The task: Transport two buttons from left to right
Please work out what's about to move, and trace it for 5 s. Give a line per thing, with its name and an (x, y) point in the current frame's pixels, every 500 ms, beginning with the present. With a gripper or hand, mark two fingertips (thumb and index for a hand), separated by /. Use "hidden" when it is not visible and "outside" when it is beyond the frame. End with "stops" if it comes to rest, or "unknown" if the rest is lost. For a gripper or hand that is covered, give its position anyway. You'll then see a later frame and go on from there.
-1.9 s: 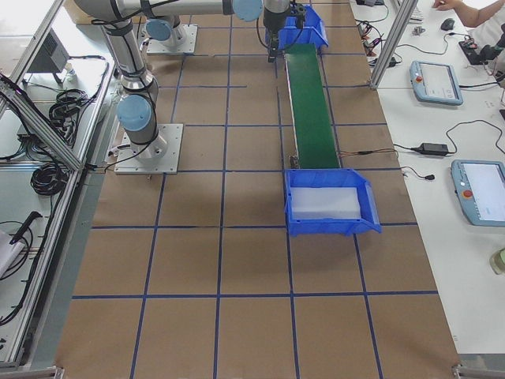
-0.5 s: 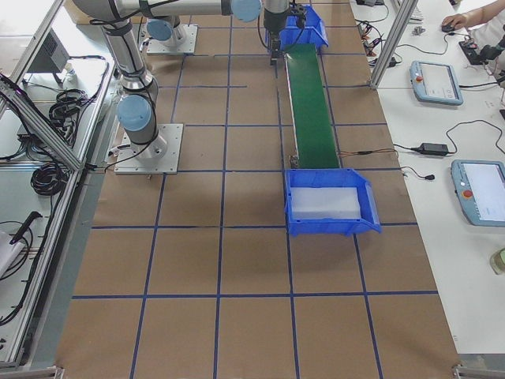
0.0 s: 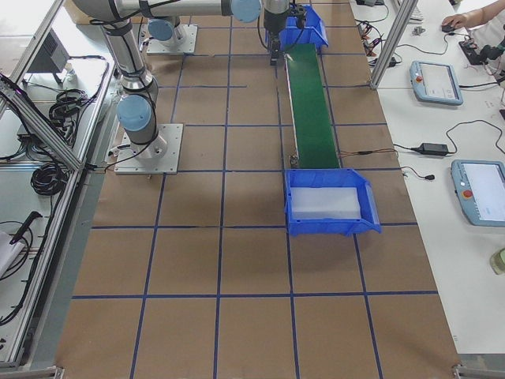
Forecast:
robot's left gripper: outside outside/(281, 1) (300, 11)/(288, 17) (302, 28)/(287, 29) (297, 32)/(286, 32) (299, 19)/(294, 20) (299, 11)/(296, 14) (298, 32)/(299, 36) (298, 48)/(298, 52) (300, 43)/(301, 51) (296, 16)/(294, 26)

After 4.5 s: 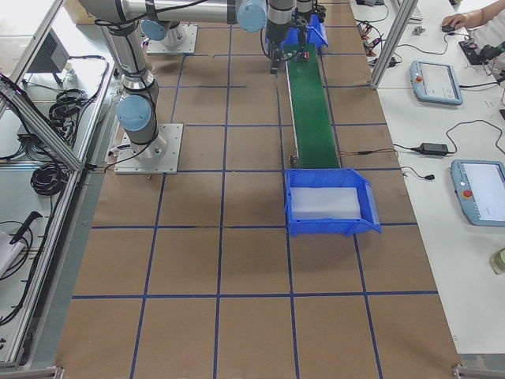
red-capped push button: (301, 56) (301, 58) (301, 59) (301, 61) (302, 63) (302, 65) (302, 67) (303, 68) (303, 70) stops
robot's left gripper: (300, 42)/(301, 50) (295, 14)/(293, 24) (286, 5)/(280, 13) (282, 9)/(281, 18) (275, 21)/(277, 30) (273, 25)/(275, 34) (272, 27)/(274, 36) (276, 23)/(278, 31) (291, 3)/(291, 10) (303, 6)/(294, 13) (308, 31)/(293, 34)

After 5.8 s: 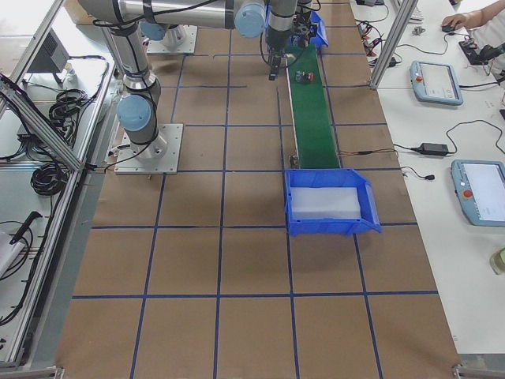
red-capped push button: (305, 77) (305, 79) (305, 80) (305, 82) (306, 85) (306, 87) (306, 89) (307, 91) (307, 93) (307, 95) (308, 97)
yellow-capped push button: hidden hidden hidden hidden (309, 54) (309, 56) (309, 58) (309, 60) (310, 61) stops
robot's left gripper: (308, 42)/(293, 41) (307, 49)/(293, 47) (309, 43)/(294, 43) (307, 38)/(291, 38) (309, 39)/(291, 39) (308, 27)/(289, 29) outside/(277, 6) outside outside/(268, 5) outside/(270, 3) outside/(269, 0)
robot's right gripper: (270, 64)/(271, 79) (271, 64)/(271, 80) (271, 65)/(272, 80) (272, 67)/(272, 82) (272, 67)/(272, 83) (272, 68)/(273, 84) (277, 76)/(277, 91) (280, 76)/(280, 92) (286, 78)/(286, 94) (290, 79)/(292, 94) (296, 83)/(298, 98)

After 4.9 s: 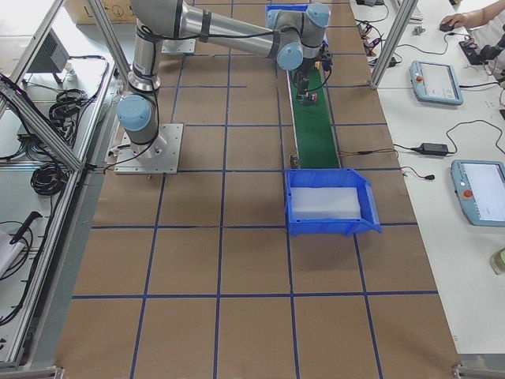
red-capped push button: (308, 97) (308, 100) (309, 102) (309, 102) (311, 101) (315, 106) (320, 113) (326, 136) (333, 166) (340, 197) (337, 201)
yellow-capped push button: (311, 65) hidden hidden hidden hidden hidden hidden hidden hidden (314, 83) (314, 85)
human hand: (451, 28)/(440, 24) (451, 28)/(440, 24) (451, 28)/(440, 24) (451, 28)/(440, 24) (451, 28)/(440, 24) (451, 28)/(441, 24) (452, 28)/(442, 24) (445, 25)/(436, 20) (435, 20)/(428, 14) (424, 14)/(419, 9) (423, 14)/(418, 8)
robot's right gripper: (295, 83)/(298, 98) (298, 87)/(299, 102) (304, 93)/(303, 108) (304, 98)/(304, 111) (303, 98)/(303, 104) (312, 101)/(312, 107) (314, 112)/(315, 118) (316, 131)/(318, 138) (328, 172)/(332, 180) (333, 196)/(336, 204) (331, 197)/(334, 204)

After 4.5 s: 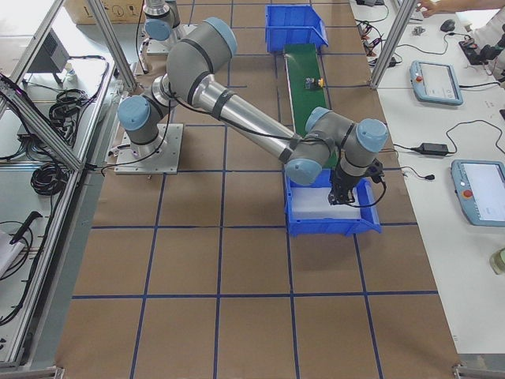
red-capped push button: (340, 198) (337, 201) (334, 205) stops
yellow-capped push button: (314, 83) (314, 85) (315, 87) (315, 90) (315, 92) (316, 94) (316, 96) (317, 98) (318, 100) (320, 105) (327, 124)
robot's right gripper: (333, 196)/(336, 203) (331, 197)/(333, 205) (329, 197)/(333, 210) (330, 173)/(339, 195) (332, 131)/(343, 150) (324, 96)/(332, 113) (307, 81)/(312, 95) (305, 87)/(309, 100) (308, 95)/(310, 106) (313, 99)/(314, 104) (320, 117)/(322, 123)

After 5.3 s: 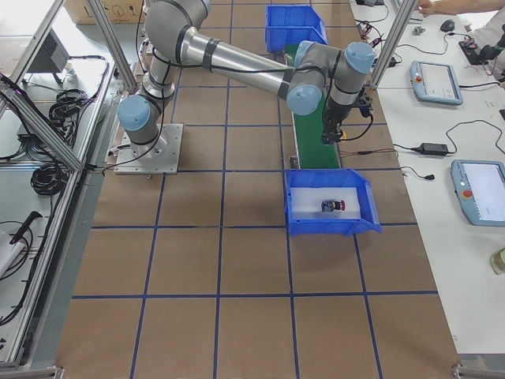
yellow-capped push button: (332, 137) (330, 156) (327, 176) (324, 196) (328, 196) (332, 196) stops
human hand: (424, 14)/(417, 9) (432, 16)/(424, 11) (440, 17)/(432, 13) (449, 19)/(439, 15) (450, 23)/(439, 19) (451, 27)/(440, 23) (444, 26)/(434, 20) (430, 20)/(422, 12) (424, 16)/(417, 8) (423, 12)/(417, 6) (422, 8)/(417, 4)
robot's right gripper: (325, 136)/(327, 143) (323, 176)/(325, 184) (320, 192)/(322, 200) (316, 194)/(318, 202) (315, 194)/(318, 202) (315, 191)/(319, 206) (317, 184)/(325, 206) (323, 153)/(333, 174) (314, 106)/(322, 123) (282, 60)/(287, 75) (279, 46)/(280, 61)

